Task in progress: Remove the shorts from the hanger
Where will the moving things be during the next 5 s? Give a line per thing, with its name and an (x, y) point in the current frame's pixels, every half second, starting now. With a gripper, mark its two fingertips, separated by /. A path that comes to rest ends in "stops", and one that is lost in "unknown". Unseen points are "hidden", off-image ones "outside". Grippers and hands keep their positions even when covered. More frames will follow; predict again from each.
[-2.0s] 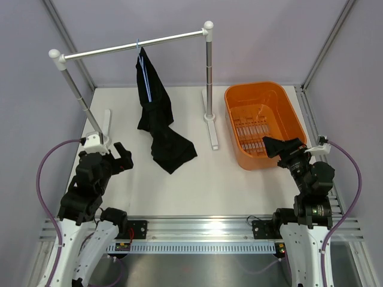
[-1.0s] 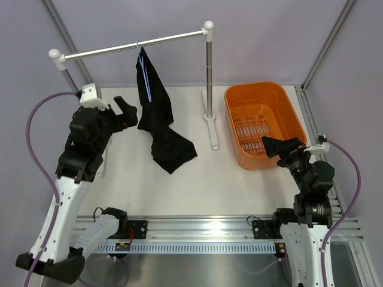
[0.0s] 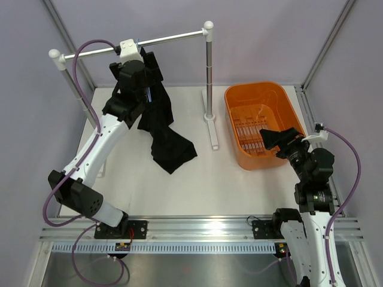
black shorts: (162, 118) (162, 118) (162, 118) (161, 119) (155, 125) (159, 156) (158, 165) (156, 167) (156, 168) (159, 170) (160, 170)
light blue wire hanger: (144, 73) (144, 73) (144, 73) (144, 71) (145, 78) (162, 121) (165, 136) (164, 138) (162, 137) (163, 137) (163, 123)
robot's left gripper: (130, 74)/(153, 66) (135, 73)/(155, 67) (143, 70)/(145, 70) (139, 63)/(140, 63) (144, 73)/(145, 73) (166, 116)/(167, 116) (169, 132)/(169, 133) (168, 135)/(169, 135) (162, 137)/(163, 138) (159, 142)/(159, 142) (157, 127)/(157, 127)
robot's right gripper: (262, 130)/(275, 136) (261, 129)/(275, 136) (261, 129)/(274, 136) (259, 130)/(272, 135) (258, 130)/(272, 135) (229, 139)/(242, 138) (189, 142)/(204, 139) (185, 134)/(191, 133) (193, 124)/(193, 124) (204, 117)/(204, 117) (196, 126)/(196, 126)

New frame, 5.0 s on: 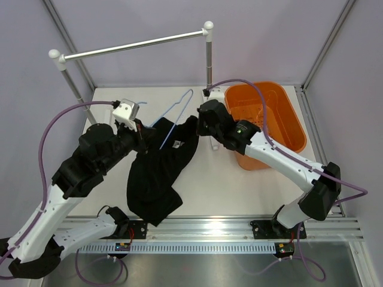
black shorts: (159, 170) (167, 173) (234, 127) (271, 105) (258, 126) (254, 134) stops
light blue wire hanger: (163, 124) (167, 93) (149, 106) (139, 116) (143, 123) (148, 129) (148, 119) (149, 97) (149, 84) (148, 80) (147, 81)
robot's left gripper: (156, 129)/(156, 129) (163, 88)/(163, 88) (133, 92)/(133, 92) (139, 114)/(139, 114) (141, 118)/(142, 118) (148, 124)/(148, 124) (147, 111)/(148, 111) (148, 81)/(148, 81) (147, 72)/(148, 72) stops
robot's right gripper: (198, 124)/(198, 124) (185, 145)/(185, 145) (247, 56)/(247, 56) (316, 30)/(316, 30) (268, 84)/(269, 84) (253, 116)/(266, 121) (257, 107)/(274, 114) (256, 108)/(273, 115) (255, 110)/(273, 116) (255, 111)/(272, 117) (253, 114)/(270, 119)

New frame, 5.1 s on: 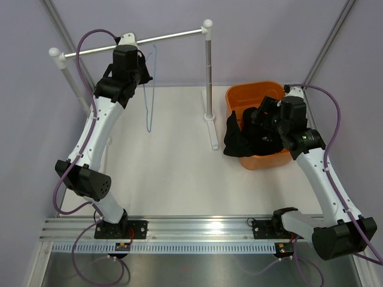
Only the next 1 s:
robot's left gripper: (145, 72)/(146, 72) (137, 76)/(149, 73) (123, 80)/(142, 76)

